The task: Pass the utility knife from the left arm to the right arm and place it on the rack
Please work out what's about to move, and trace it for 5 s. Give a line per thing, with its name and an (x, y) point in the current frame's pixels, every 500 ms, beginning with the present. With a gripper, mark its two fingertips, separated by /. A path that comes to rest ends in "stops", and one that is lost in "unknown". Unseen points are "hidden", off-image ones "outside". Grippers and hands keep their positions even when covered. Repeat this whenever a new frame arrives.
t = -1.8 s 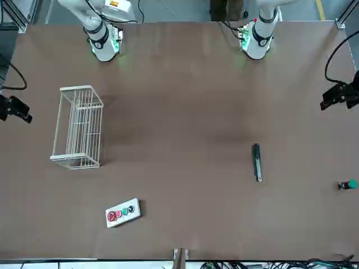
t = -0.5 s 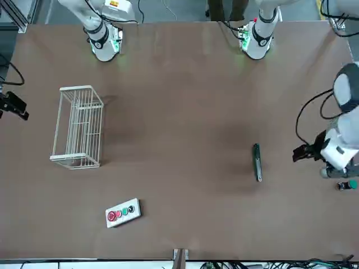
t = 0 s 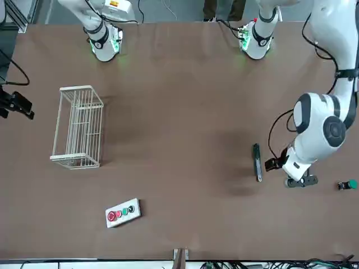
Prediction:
dark green utility knife: (257, 163) (257, 163) (257, 163) (257, 163) (257, 163) (258, 163) (259, 163) (263, 161) (257, 152) (227, 135) (199, 120)
left gripper: (31, 119)/(34, 114) (36, 118)/(38, 113) (36, 118)/(38, 113) (36, 118)/(38, 113) (36, 118)/(38, 113) (36, 118)/(38, 113) (37, 118)/(39, 113) (39, 117)/(41, 112) (41, 117)/(44, 112) (54, 114)/(57, 109) (79, 102)/(81, 98)
right gripper: (265, 163)/(267, 171) (256, 165)/(260, 172) (254, 169)/(262, 171) (253, 169)/(262, 170) (253, 169)/(262, 169) (254, 169)/(262, 169) (257, 170)/(263, 169) (263, 171)/(269, 168) (260, 163)/(266, 159) (233, 144)/(237, 137) (206, 129)/(210, 122)

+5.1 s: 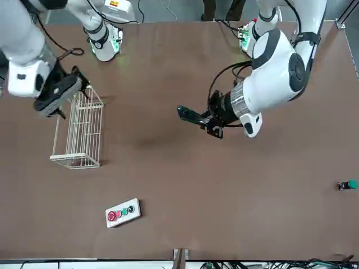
dark green utility knife: (195, 118) (186, 114) (179, 110) (178, 108) (177, 106) (174, 103) stops
left gripper: (86, 99)/(89, 95) (98, 101)/(107, 101) (115, 107)/(126, 108) (133, 102)/(144, 104) (147, 96)/(158, 100) (157, 106)/(168, 109) (156, 107)/(167, 110) (158, 110)/(168, 113) (162, 108)/(170, 110) (163, 109)/(171, 106) (163, 109)/(171, 106)
right gripper: (201, 127)/(205, 120) (192, 124)/(196, 117) (186, 120)/(191, 113) (185, 119)/(189, 112) (183, 118)/(188, 111) (181, 115)/(185, 108) stops

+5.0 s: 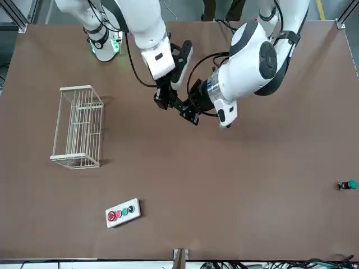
dark green utility knife: (173, 102) (174, 104) (176, 108) (136, 111) (93, 120) (68, 122) (73, 128) (71, 128) (73, 130) stops
left gripper: (163, 109)/(171, 106) (162, 109)/(170, 105) (158, 108)/(169, 102) (127, 107)/(135, 101) (87, 116)/(95, 112) (65, 117)/(71, 115) (69, 123)/(76, 121) (67, 124)/(75, 122) (69, 126)/(76, 124) (70, 125)/(78, 124) (71, 124)/(80, 123)
right gripper: (179, 114)/(184, 106) (180, 119)/(185, 97) (185, 123)/(190, 95) (216, 126)/(222, 99) (269, 133)/(276, 109) (309, 132)/(320, 115) (315, 118)/(319, 109) (310, 104)/(309, 99) (309, 108)/(307, 102) (311, 108)/(309, 102) (313, 108)/(311, 103)

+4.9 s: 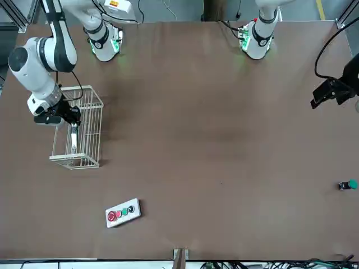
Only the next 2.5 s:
left gripper: (71, 124)/(79, 123) (72, 124)/(82, 124) (68, 119)/(80, 120) (52, 107)/(62, 109) (34, 99)/(41, 100) (31, 100)/(34, 95)

